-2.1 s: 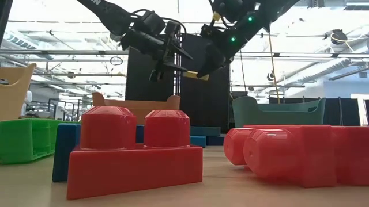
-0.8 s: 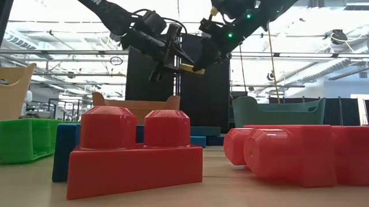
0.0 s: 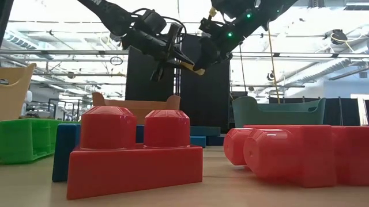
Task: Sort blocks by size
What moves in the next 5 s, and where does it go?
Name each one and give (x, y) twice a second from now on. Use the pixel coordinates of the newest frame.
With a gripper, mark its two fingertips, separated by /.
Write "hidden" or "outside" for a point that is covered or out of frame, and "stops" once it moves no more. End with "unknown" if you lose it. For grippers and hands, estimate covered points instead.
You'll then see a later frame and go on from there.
small yellow block: (193, 68) (178, 79) (153, 97) hidden hidden hidden hidden hidden hidden hidden hidden
small blue block: hidden hidden hidden hidden hidden hidden hidden hidden (178, 78) (178, 72) (178, 66)
robot's left gripper: (190, 68)/(191, 66) (178, 78)/(179, 77) (152, 100)/(153, 98) (140, 105)/(144, 104) (140, 105)/(145, 103) (145, 104)/(150, 102) (151, 97)/(156, 93) (153, 76)/(159, 69) (168, 70)/(174, 61) (166, 73)/(171, 65) (172, 67)/(177, 59)
robot's right gripper: (193, 69)/(196, 69) (199, 80)/(204, 81) (191, 100)/(192, 101) (189, 127)/(187, 125) (191, 131)/(186, 126) (191, 139)/(187, 135) (189, 136)/(188, 134) (185, 96)/(185, 94) (181, 80)/(183, 79) (182, 76)/(184, 75) (183, 70)/(184, 69)

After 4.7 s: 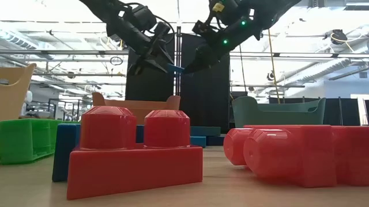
small blue block: (178, 70) (178, 64) (178, 64) (175, 73) (140, 96) hidden hidden hidden hidden hidden hidden
robot's left gripper: (167, 72)/(172, 64) (172, 67)/(177, 58) (174, 64)/(176, 61) (168, 70)/(169, 68) (136, 92)/(137, 92) (129, 95)/(133, 93) (129, 95)/(133, 93) (131, 94)/(134, 93) (133, 93)/(136, 92) (136, 92)/(139, 91) (139, 91)/(141, 89)
robot's right gripper: (183, 71)/(185, 70) (181, 67)/(183, 66) (182, 68)/(183, 67) (185, 75)/(188, 75) (190, 85)/(193, 88) (176, 102)/(179, 105) (177, 104)/(180, 107) (203, 113)/(202, 118) (234, 126)/(228, 127) (232, 129)/(226, 128) (235, 149)/(228, 146)

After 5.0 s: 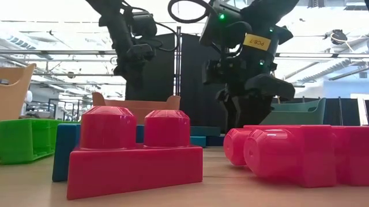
dark blue block: (217, 141) (207, 121) (198, 101) (189, 85) (179, 71) (179, 71) (178, 71) (177, 71) (163, 82) (150, 90) (142, 99)
robot's left gripper: (139, 91)/(141, 89) (141, 89)/(144, 85) (158, 74)/(161, 68) (165, 69)/(168, 62) (167, 69)/(171, 62) (173, 65)/(176, 58) (173, 64)/(174, 62) (170, 68)/(171, 66) (158, 79)/(159, 77) (146, 87)/(148, 86) (143, 94)/(146, 92)
robot's right gripper: (235, 149)/(228, 146) (223, 132)/(222, 130) (202, 99)/(204, 99) (185, 86)/(188, 86) (179, 74)/(183, 75) (177, 69)/(181, 70) (178, 70)/(181, 70) (178, 72)/(184, 73) (183, 90)/(189, 91) (182, 101)/(188, 102) (187, 111)/(192, 111)

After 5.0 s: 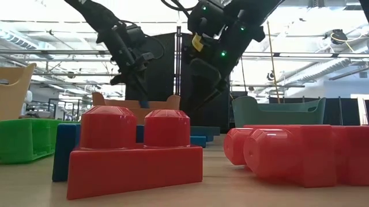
blue rectangular block: (198, 137) (198, 137) (198, 137) (197, 137) (183, 113) (172, 94) (169, 90) (167, 86) (168, 79) (169, 73) (170, 73)
robot's left gripper: (143, 94)/(146, 92) (140, 97)/(144, 95) (142, 96)/(146, 92) (145, 94)/(150, 89) (150, 86)/(154, 80) (153, 81)/(156, 74) (152, 83)/(158, 71) (153, 83)/(160, 68) (154, 81)/(161, 66) (159, 77)/(165, 64) (162, 71)/(163, 68)
robot's right gripper: (187, 111)/(192, 111) (188, 124)/(193, 124) (193, 141)/(199, 139) (194, 140)/(197, 138) (182, 116)/(186, 115) (172, 96)/(177, 94) (170, 92)/(174, 90) (167, 89)/(171, 87) (169, 74)/(173, 72) stops

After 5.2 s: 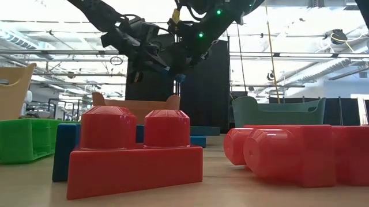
blue rectangular block: (171, 73) (164, 81) (151, 92) (142, 99) hidden hidden hidden hidden hidden hidden hidden
robot's left gripper: (162, 71)/(163, 68) (158, 79)/(160, 77) (145, 92)/(147, 91) (135, 98)/(138, 97) (134, 99)/(140, 95) (138, 78)/(143, 73) (136, 71)/(141, 66) (136, 71)/(141, 66) (136, 71)/(141, 65) (137, 68)/(141, 61) (136, 68)/(140, 59)
robot's right gripper: (169, 74)/(174, 73) (170, 80)/(180, 81) (170, 86)/(181, 89) (160, 104)/(171, 109) (159, 103)/(169, 109) (171, 111)/(181, 117) (182, 136)/(194, 138) (190, 138)/(195, 138) (186, 135)/(190, 135) (175, 123)/(179, 123) (165, 97)/(169, 97)

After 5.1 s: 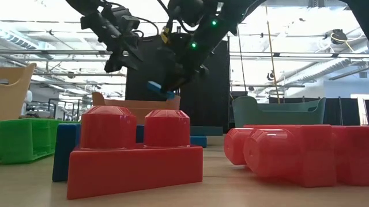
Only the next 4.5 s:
blue rectangular block: (161, 90) (161, 83) (161, 82) (160, 81) (160, 80) (162, 71) (161, 69) (161, 68) (161, 68) (150, 79)
robot's left gripper: (137, 70)/(141, 61) (146, 71)/(150, 62) (153, 74)/(157, 64) (152, 73)/(156, 64) (150, 74)/(155, 65) (149, 76)/(154, 68) (152, 75)/(156, 66) (155, 71)/(159, 62) (157, 66)/(158, 64) (152, 75)/(153, 73)
robot's right gripper: (163, 92)/(167, 92) (161, 84)/(165, 84) (161, 82)/(165, 82) (163, 83)/(167, 82) (162, 81)/(166, 80) (162, 77)/(165, 76) (162, 70)/(166, 69) (161, 69)/(164, 68) (161, 69)/(165, 68) (160, 70)/(167, 69)

